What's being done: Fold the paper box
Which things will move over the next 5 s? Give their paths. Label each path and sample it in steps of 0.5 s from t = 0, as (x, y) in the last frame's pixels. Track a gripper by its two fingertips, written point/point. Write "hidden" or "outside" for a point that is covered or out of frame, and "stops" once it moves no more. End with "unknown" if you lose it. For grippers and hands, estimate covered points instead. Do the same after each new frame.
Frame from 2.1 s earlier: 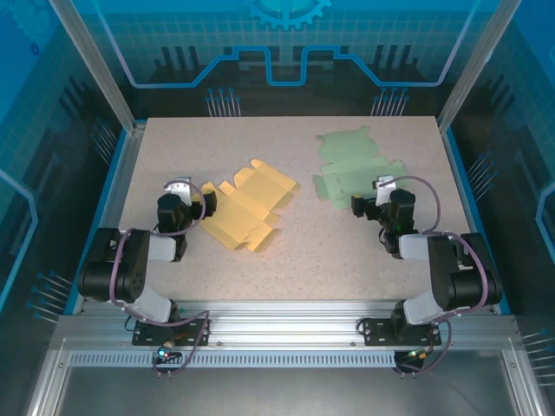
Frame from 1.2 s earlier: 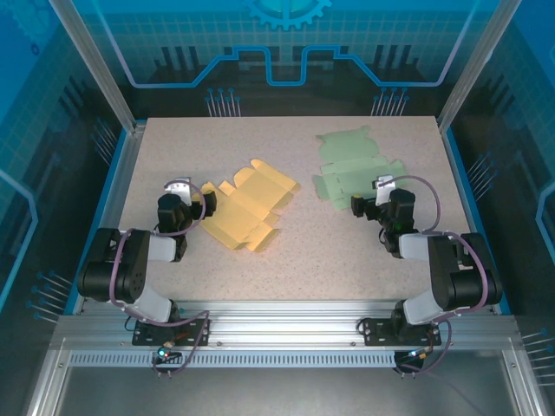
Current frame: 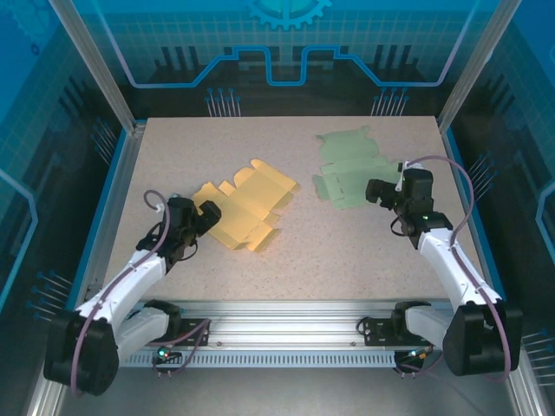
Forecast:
yellow paper box: (246, 205) (246, 205) (256, 192) (268, 175) (267, 165) (267, 205) (278, 206) (280, 203) (276, 205) stops
robot's left gripper: (190, 228)/(212, 210) (197, 234)/(214, 217) (217, 199)/(217, 199) (238, 155)/(238, 155) (250, 124)/(250, 125) (265, 163)/(265, 163) (286, 173)/(286, 173) (289, 161)/(289, 162) (287, 167)/(287, 167) stops
robot's right gripper: (375, 185)/(406, 191) (379, 179)/(410, 187) (373, 177)/(403, 184) (343, 164)/(372, 162) (298, 149)/(323, 134) (314, 150)/(339, 143) (332, 163)/(357, 166) (335, 177)/(349, 182) (320, 191)/(332, 196) (310, 166)/(329, 173) (296, 173)/(316, 180)

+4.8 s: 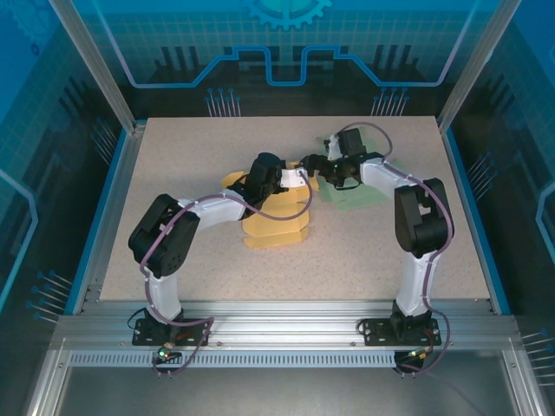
yellow paper box: (273, 204) (273, 198) (272, 197) (271, 195) (268, 193) (270, 187) (271, 189) (272, 194) (271, 195) (266, 196) (262, 198)
robot's left gripper: (284, 166)/(284, 166) (285, 162)/(285, 162) (284, 160)/(285, 161) (284, 161)/(284, 161) (281, 157)/(281, 158) (283, 154)/(283, 154) (287, 155)/(287, 156) (286, 162)/(286, 162) (285, 164)/(285, 164) (283, 164)/(283, 164) (281, 165)/(281, 165)
robot's right gripper: (300, 171)/(321, 178) (301, 177)/(321, 184) (311, 185)/(324, 193) (303, 183)/(309, 188) (295, 181)/(300, 186) (294, 176)/(302, 185) (328, 172)/(339, 180) (322, 161)/(332, 165) (307, 164)/(316, 166) (302, 173)/(310, 174) (297, 180)/(305, 180)

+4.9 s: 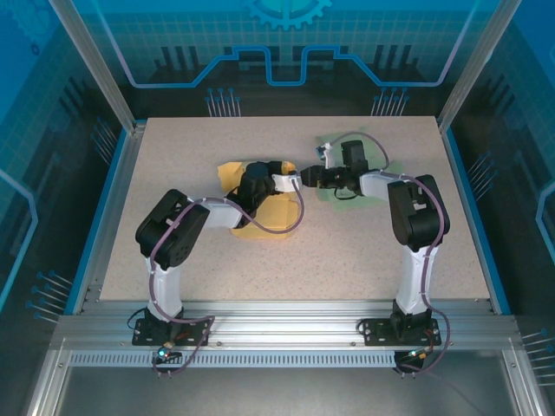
yellow paper box: (263, 198) (259, 199) (257, 200) (254, 200) (253, 201) (261, 201) (268, 197) (271, 194) (272, 191) (271, 187) (271, 183)
robot's left gripper: (281, 165)/(281, 165) (279, 167)/(279, 167) (277, 165)/(277, 166) (274, 167)/(274, 167) (273, 167)/(274, 168) (283, 167)/(284, 167) (287, 164)/(289, 170) (261, 148)/(268, 162) (258, 152)/(262, 162) (261, 151)/(261, 151) (263, 146)/(263, 147)
robot's right gripper: (297, 179)/(305, 179) (292, 180)/(299, 180) (286, 184)/(293, 184) (281, 184)/(288, 184) (278, 184)/(287, 182) (286, 191)/(296, 189) (294, 188)/(301, 186) (296, 186)/(302, 184) (294, 184)/(302, 182) (291, 178)/(302, 175) (298, 174)/(312, 170)

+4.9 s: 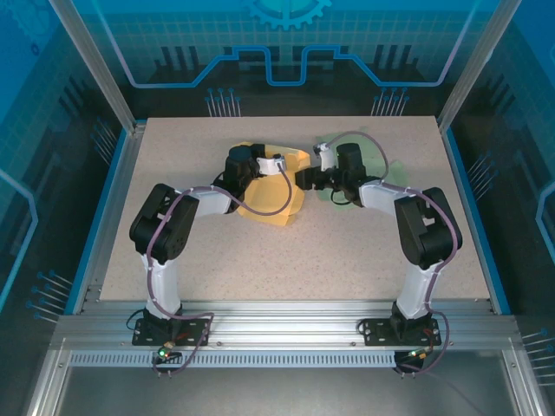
yellow paper box: (271, 183) (269, 184) (266, 184) (265, 184) (265, 183) (267, 183) (278, 188) (284, 193) stops
robot's left gripper: (263, 147)/(264, 147) (263, 149)/(263, 149) (262, 152)/(262, 153) (261, 152)/(261, 152) (261, 152)/(261, 152) (261, 152)/(261, 152) (267, 154)/(267, 158) (255, 128)/(276, 152) (211, 148)/(243, 149) (224, 179)/(253, 179) (232, 174)/(260, 170)
robot's right gripper: (294, 176)/(308, 173) (295, 176)/(307, 173) (293, 177)/(303, 175) (288, 177)/(297, 175) (287, 175)/(298, 174) (287, 173)/(299, 171) (298, 171)/(302, 170) (304, 167)/(306, 167) (306, 178)/(308, 177) stops

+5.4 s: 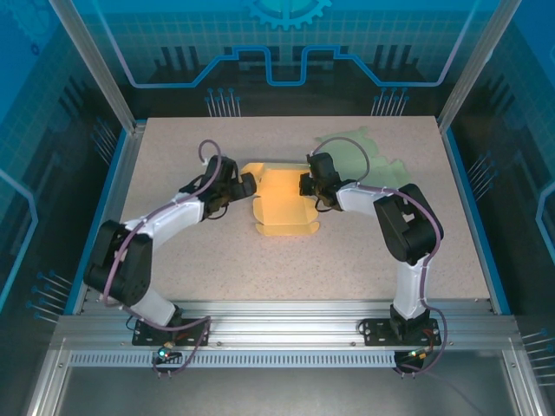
robot's left gripper: (221, 192)/(248, 183) (239, 204)/(260, 191) (253, 195)/(270, 186) (257, 188)/(277, 182) (257, 177)/(277, 179) (251, 185)/(268, 187) (227, 167)/(247, 168) (206, 170)/(219, 167) (223, 178)/(233, 177) (236, 184)/(247, 183) (230, 187)/(248, 185)

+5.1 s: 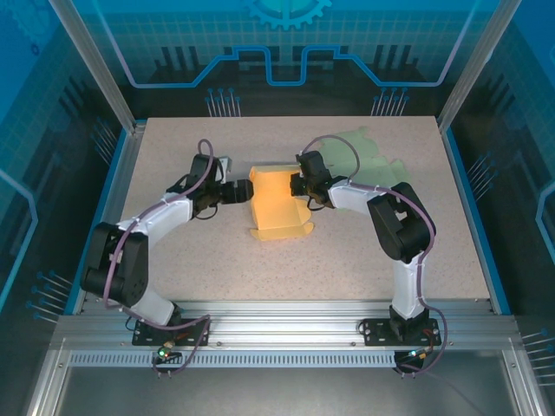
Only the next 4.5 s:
robot's left gripper: (226, 192)/(249, 190) (231, 203)/(258, 201) (216, 222)/(241, 217) (214, 227)/(236, 219) (204, 212)/(227, 202) (198, 185)/(215, 180) (215, 183)/(229, 180) (233, 179)/(247, 178) (237, 178)/(253, 181) (239, 185)/(253, 190)

